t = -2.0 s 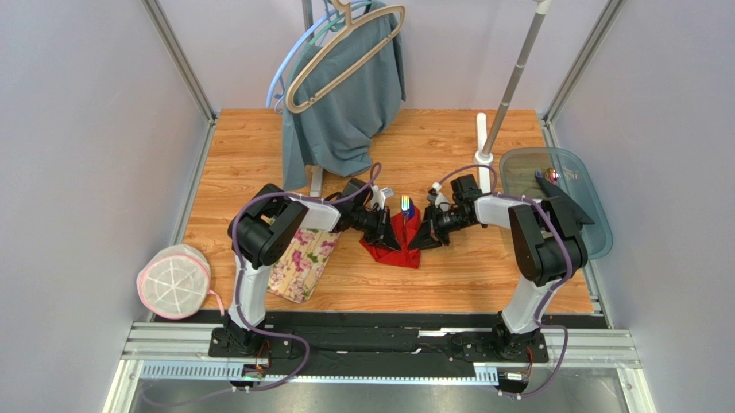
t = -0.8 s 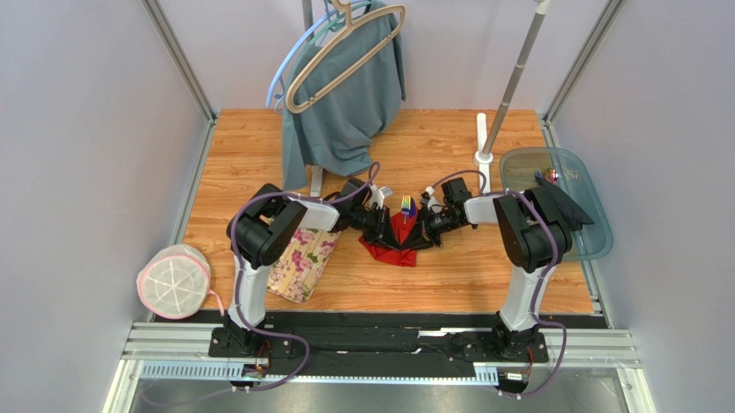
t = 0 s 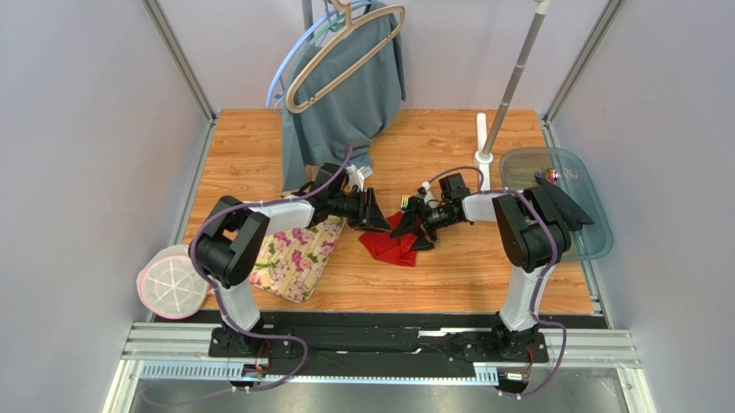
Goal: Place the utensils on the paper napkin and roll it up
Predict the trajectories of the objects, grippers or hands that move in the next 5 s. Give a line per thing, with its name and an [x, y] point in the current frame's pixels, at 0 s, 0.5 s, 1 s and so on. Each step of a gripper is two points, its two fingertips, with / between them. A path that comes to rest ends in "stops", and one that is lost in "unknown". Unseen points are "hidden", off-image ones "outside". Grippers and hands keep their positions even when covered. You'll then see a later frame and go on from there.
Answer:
robot's left gripper: [385, 230]/[390, 228] [373, 223]/[378, 226] [380, 233]/[381, 242] [381, 243]/[380, 250] [387, 250]/[386, 254] [397, 247]/[397, 248] [394, 254]/[394, 254] [394, 255]/[394, 255] [394, 255]/[394, 255] [382, 226]/[384, 233] [371, 225]/[378, 231]
robot's right gripper: [390, 237]/[401, 249] [390, 234]/[402, 246] [385, 230]/[400, 244] [381, 228]/[398, 240] [378, 229]/[396, 241] [377, 229]/[394, 242] [376, 220]/[392, 230] [398, 218]/[399, 219] [397, 232]/[397, 232] [396, 236]/[396, 236] [396, 246]/[396, 246]

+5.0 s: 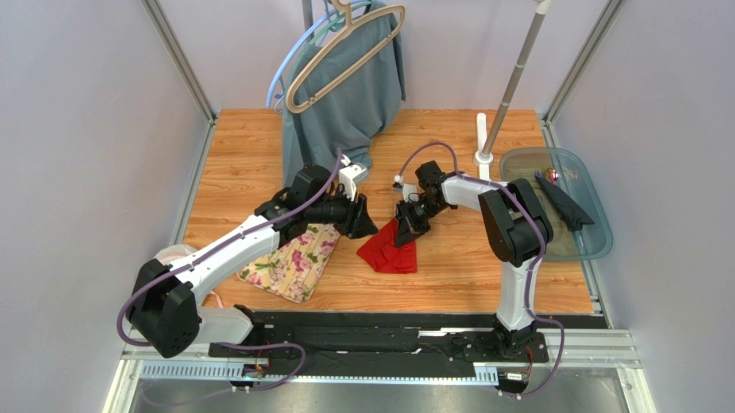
robot's left gripper: [371, 225]/[378, 231] [388, 249]/[388, 249] [391, 245]/[391, 245] [390, 243]/[390, 243] [392, 255]/[392, 255] [392, 251]/[392, 251] [391, 250]/[391, 250] [393, 247]/[393, 247] [399, 253]/[399, 253] stops
robot's right gripper: [396, 246]/[396, 246] [395, 252]/[395, 252] [397, 250]/[397, 250] [399, 249]/[399, 249] [398, 248]/[399, 248] [400, 230]/[401, 230] [402, 242]/[402, 242] [400, 243]/[400, 243] [398, 241]/[398, 241] [401, 228]/[403, 228] [398, 240]/[399, 240]

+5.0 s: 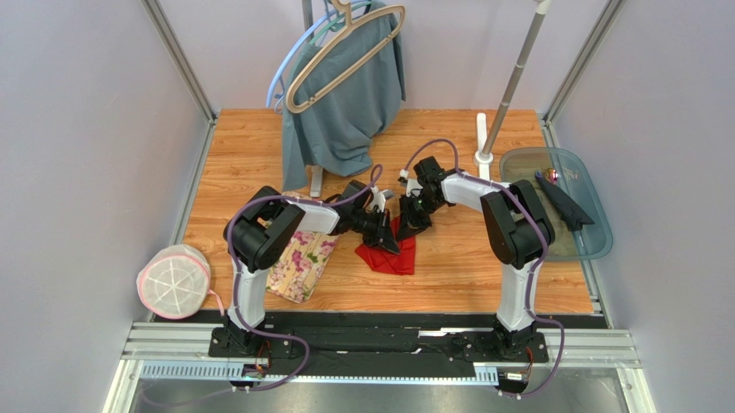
robot's left gripper: [398, 251]/[398, 251] [399, 247]/[399, 247] [399, 247]/[399, 247] [396, 245]/[396, 245] [393, 248]/[394, 248] [394, 252]/[394, 252] [394, 252]/[394, 252] [394, 251]/[394, 251] [394, 250]/[394, 250] [377, 233]/[387, 233] [350, 234]/[367, 235]
robot's right gripper: [398, 240]/[399, 240] [399, 239]/[400, 239] [401, 233]/[403, 234] [401, 232]/[406, 232] [401, 234]/[403, 234] [398, 227]/[402, 228] [402, 223]/[404, 225] stops

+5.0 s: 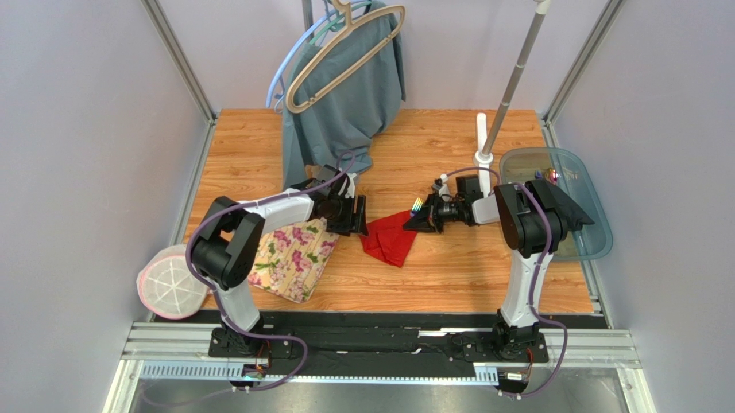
robot's left gripper: [350, 234]/[367, 235] [373, 230]/[386, 228] [380, 227]/[389, 225] [369, 232]/[372, 231] [379, 229]/[379, 229] [395, 240]/[395, 240] [392, 242]/[392, 242] [392, 242]/[392, 242] [392, 242]/[392, 242] [395, 237]/[395, 237] [408, 239]/[408, 239]

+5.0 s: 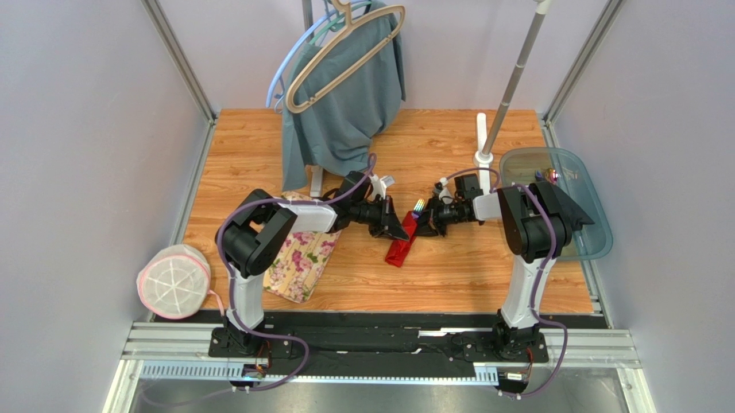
robot's left gripper: [409, 239]/[409, 239] [414, 245]/[414, 245] [415, 248]/[415, 248] [415, 249]/[415, 249] [415, 249]/[415, 249] [417, 249]/[417, 249] [419, 249]/[419, 249] [421, 250]/[421, 250] [421, 253]/[422, 253] [420, 252]/[427, 249] [420, 252]/[427, 249]
robot's right gripper: [406, 233]/[406, 233] [406, 232]/[406, 232] [407, 232]/[407, 232] [420, 223]/[420, 224] [421, 221]/[422, 221] [418, 221]/[418, 221] [417, 221]/[417, 221] [417, 221]/[417, 221] [416, 221]/[416, 221] [423, 212]/[424, 212] [419, 234]/[420, 234]

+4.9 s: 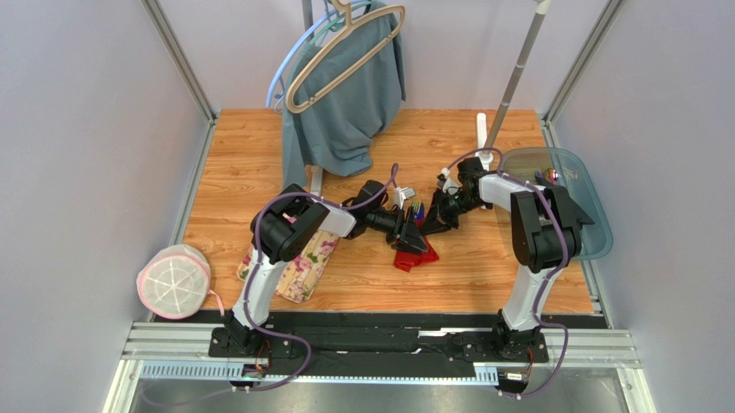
robot's left gripper: [420, 252]/[427, 249] [419, 250]/[426, 248] [413, 247]/[416, 246] [407, 263]/[407, 263] [407, 263]/[407, 263] [407, 263]/[407, 263] [411, 261]/[411, 261] [411, 269]/[411, 269] stops
robot's right gripper: [419, 233]/[420, 233] [420, 238]/[420, 238] [420, 238]/[420, 238] [419, 238]/[419, 238] [409, 228]/[410, 228] [406, 240]/[406, 240] [405, 239]/[405, 239] [407, 236]/[409, 237] [416, 220]/[428, 224] [412, 228]/[426, 232] [412, 229]/[419, 231]

